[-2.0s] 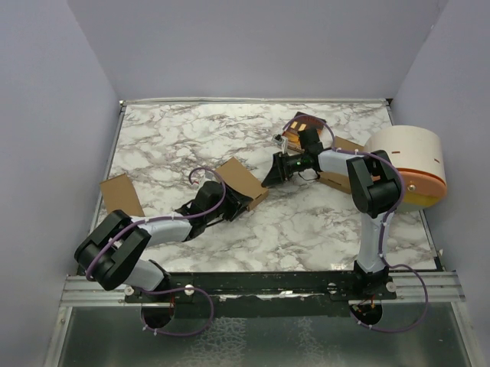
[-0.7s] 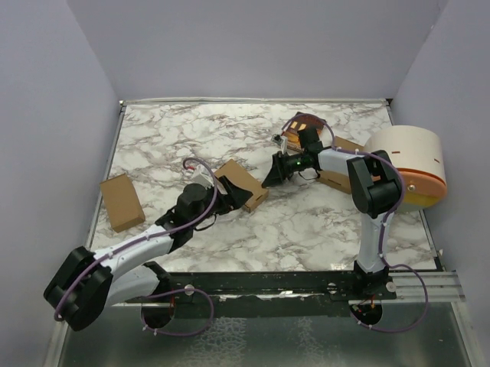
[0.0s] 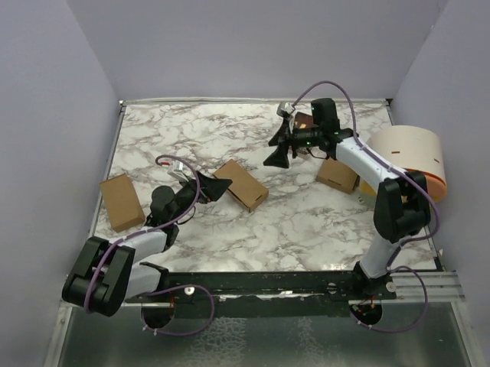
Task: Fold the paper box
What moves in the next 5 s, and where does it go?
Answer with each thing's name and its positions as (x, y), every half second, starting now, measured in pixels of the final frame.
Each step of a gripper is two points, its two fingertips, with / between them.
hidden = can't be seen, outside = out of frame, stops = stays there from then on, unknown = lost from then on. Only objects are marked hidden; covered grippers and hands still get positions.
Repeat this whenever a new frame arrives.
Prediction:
robot's left gripper: (218, 181)/(231, 180) (210, 190)/(223, 187) (212, 196)/(225, 190) (214, 198)/(225, 190) (218, 199)/(228, 190) (224, 194)/(234, 184) (229, 184)/(238, 174) (225, 182)/(237, 174) (222, 189)/(236, 181) (222, 194)/(236, 185) (226, 191)/(238, 182)
robot's right gripper: (263, 163)/(268, 145) (259, 177)/(264, 168) (257, 182)/(261, 178) (258, 181)/(261, 180) (262, 179)/(264, 178) (265, 177)/(267, 177) (265, 178)/(267, 178) (265, 176)/(268, 176) (262, 176)/(265, 176) (261, 180)/(262, 180) (261, 180)/(262, 181)

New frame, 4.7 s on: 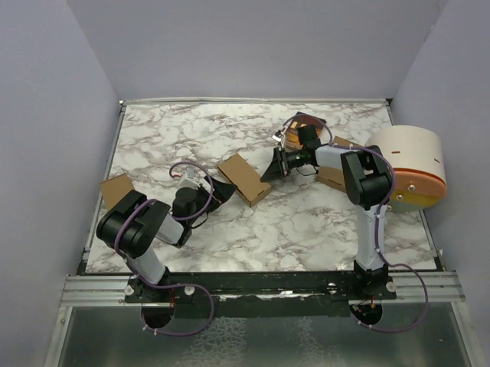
brown cardboard box: (244, 180) (245, 179) (246, 179) (246, 178) (232, 167) (215, 154) (177, 149) (146, 144) (143, 143) (155, 152) (160, 156)
robot's left gripper: (223, 195)/(236, 185) (227, 191)/(239, 180) (231, 185)/(241, 175) (234, 182)/(242, 174) (233, 179)/(238, 174) (204, 163)/(212, 158) (162, 138)/(175, 137) (135, 142)/(147, 145) (134, 138)/(156, 146) (155, 140)/(177, 149) (174, 149)/(188, 151)
robot's right gripper: (261, 181)/(262, 181) (262, 180)/(263, 180) (262, 180)/(263, 180) (263, 179)/(264, 180) (264, 180)/(266, 180) (267, 162)/(270, 156) stops

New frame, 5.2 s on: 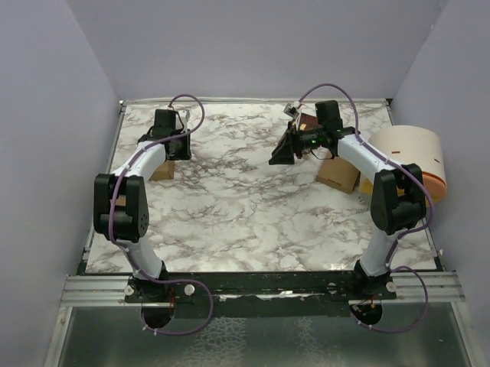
brown cardboard box: (160, 156) (160, 156) (153, 154) (136, 151) (134, 150) (131, 150) stops
robot's left gripper: (186, 156)/(190, 156) (175, 167)/(175, 167) (177, 168)/(177, 168) (161, 162)/(185, 167) (162, 148)/(187, 152) (164, 149)/(165, 149) (156, 141)/(161, 141) (162, 106)/(185, 105) (169, 104)/(190, 106) (167, 96)/(188, 102) (170, 102)/(190, 107)
robot's right gripper: (269, 162)/(272, 155) (269, 162)/(272, 155) (269, 162)/(272, 155) (269, 162)/(272, 155) (269, 162)/(272, 155) (269, 162)/(272, 155) (270, 162)/(272, 155) (281, 151)/(290, 128) (312, 98)/(339, 69) (328, 89)/(362, 71) (332, 92)/(367, 74)

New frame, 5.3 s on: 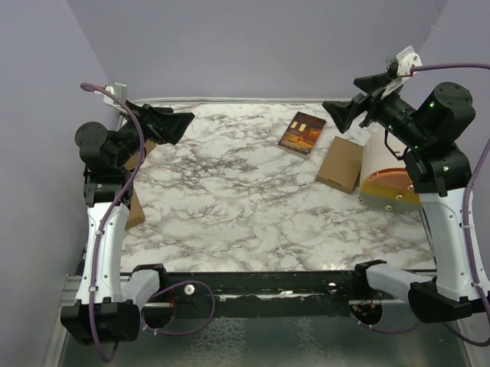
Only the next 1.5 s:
robot's right gripper: (325, 101)/(356, 80) (322, 108)/(349, 85) (322, 110)/(349, 87) (327, 105)/(356, 85)

